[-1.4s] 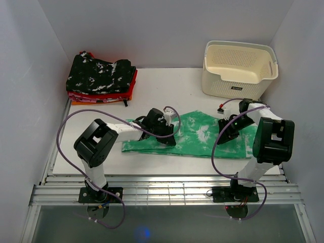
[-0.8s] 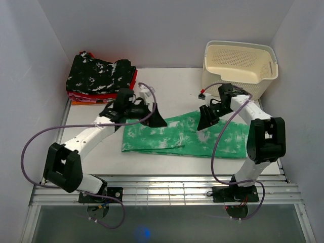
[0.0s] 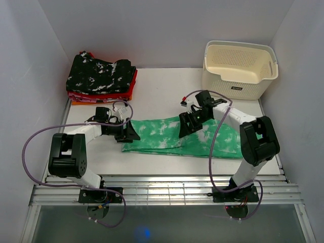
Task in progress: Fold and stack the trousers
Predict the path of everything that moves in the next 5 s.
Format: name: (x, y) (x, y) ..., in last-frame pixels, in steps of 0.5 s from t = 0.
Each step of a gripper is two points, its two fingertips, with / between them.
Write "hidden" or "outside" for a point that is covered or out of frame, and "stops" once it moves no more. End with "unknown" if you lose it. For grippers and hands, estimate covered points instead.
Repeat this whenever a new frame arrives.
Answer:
robot's left gripper: (133, 141)/(140, 138) (130, 136)/(139, 135) (129, 136)/(138, 135) (128, 134)/(137, 134) (133, 132)/(138, 132) (137, 139)/(140, 137) (138, 136)/(141, 136) (137, 144)/(140, 140) (134, 126)/(136, 124) (119, 117)/(125, 115) (115, 137)/(122, 135)
robot's right gripper: (179, 137)/(186, 134) (177, 138)/(182, 138) (178, 139)/(178, 139) (179, 144)/(179, 144) (181, 144)/(181, 144) (180, 136)/(187, 135) (170, 145)/(173, 144) (171, 150)/(174, 151) (171, 149)/(175, 149) (168, 137)/(172, 136) (178, 133)/(183, 130)

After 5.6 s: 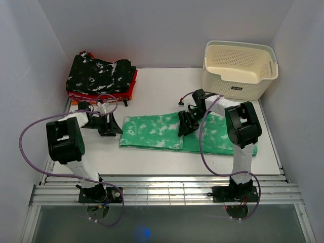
robot's left gripper: (116, 134)/(123, 132) (116, 133)/(122, 131) (116, 127)/(123, 126) (132, 137)/(135, 135) (132, 129)/(135, 127) (134, 120)/(136, 117) (130, 124)/(133, 123) (130, 145)/(132, 142) (116, 139)/(120, 137) (126, 139)/(128, 137) (122, 133)/(122, 133)
robot's right gripper: (178, 136)/(183, 135) (179, 134)/(179, 134) (185, 134)/(185, 134) (185, 138)/(185, 138) (185, 139)/(185, 139) (184, 139)/(184, 139) (184, 139)/(184, 139) (184, 139)/(184, 139) (184, 139)/(184, 139) (183, 139)/(184, 139) (184, 136)/(192, 136)

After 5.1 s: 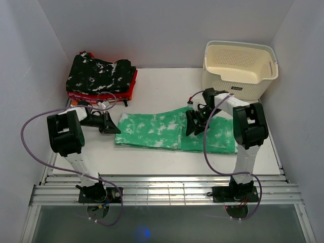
green tie-dye trousers: (183, 131) (165, 125) (166, 123) (175, 124) (181, 128) (185, 131) (187, 130) stops
robot's left gripper: (120, 132)/(120, 132) (106, 109)/(106, 109) (126, 103)/(126, 103) (157, 105)/(157, 105) (184, 114)/(184, 114) (201, 126)/(201, 126) (210, 128)/(210, 128) (215, 131)/(215, 131) (215, 133)/(218, 133) (203, 136)/(214, 138) (166, 115)/(173, 116)
robot's right gripper: (186, 135)/(194, 134) (225, 118)/(238, 115) (217, 139)/(227, 140) (215, 139)/(215, 139) (213, 141)/(213, 141) (212, 142)/(212, 142) (211, 142)/(211, 142) (211, 142)/(211, 142) (211, 143)/(211, 143) (226, 138)/(230, 140) (212, 117)/(220, 117)

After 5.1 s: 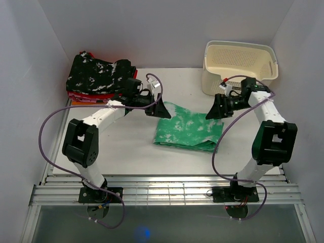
robot's left gripper: (166, 117)/(171, 117) (167, 138)/(171, 136) (165, 135)/(169, 133) (173, 114)/(176, 113) (164, 110)/(166, 108) (164, 118)/(166, 118) (166, 139)/(169, 137) (156, 126)/(163, 126) (189, 125)/(193, 138) (195, 134)/(197, 147) (198, 138)/(198, 138)
robot's right gripper: (206, 118)/(214, 118) (203, 138)/(209, 144) (206, 126)/(213, 130) (203, 114)/(209, 117) (202, 112)/(206, 116) (205, 130)/(208, 133) (204, 139)/(206, 143) (214, 130)/(220, 131) (222, 135)/(229, 143) (220, 135)/(226, 144) (218, 134)/(224, 144)

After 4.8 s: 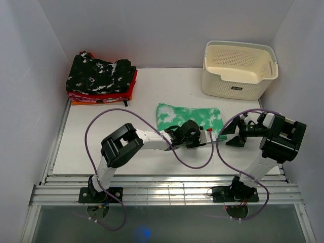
green tie-dye trousers: (188, 126) (189, 125) (189, 125) (186, 124) (184, 123) (183, 123) (181, 120) (177, 108) (149, 67) (116, 53) (98, 58)
robot's left gripper: (197, 136)/(198, 143) (197, 138)/(197, 138) (195, 137)/(195, 137) (179, 127)/(185, 135) (141, 131)/(152, 128) (148, 136)/(156, 130) (153, 133)/(153, 133) (145, 107)/(145, 107) (120, 69)/(120, 69) (75, 61)/(75, 61) (64, 70)/(64, 70)
robot's right gripper: (220, 134)/(226, 143) (217, 133)/(222, 142) (211, 129)/(215, 139) (210, 135)/(211, 136) (208, 135)/(208, 136) (207, 136)/(208, 137) (205, 135)/(205, 136) (197, 113)/(199, 113) (175, 70)/(176, 70) (134, 64)/(135, 63) (121, 72)/(123, 71)

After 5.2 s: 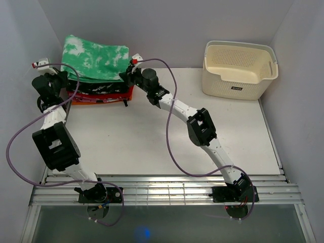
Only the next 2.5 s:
green tie-dye trousers: (95, 61) (97, 68) (97, 69) stops
robot's left gripper: (64, 72)/(64, 72) (68, 80)/(68, 80) (68, 84)/(68, 84) (52, 82)/(65, 77) (41, 88)/(60, 85) (110, 110)/(124, 114)
robot's right gripper: (121, 73)/(123, 72) (121, 78)/(122, 78) (119, 75)/(132, 68) (132, 63)/(145, 56) (178, 55)/(194, 47) (204, 119)/(218, 113)

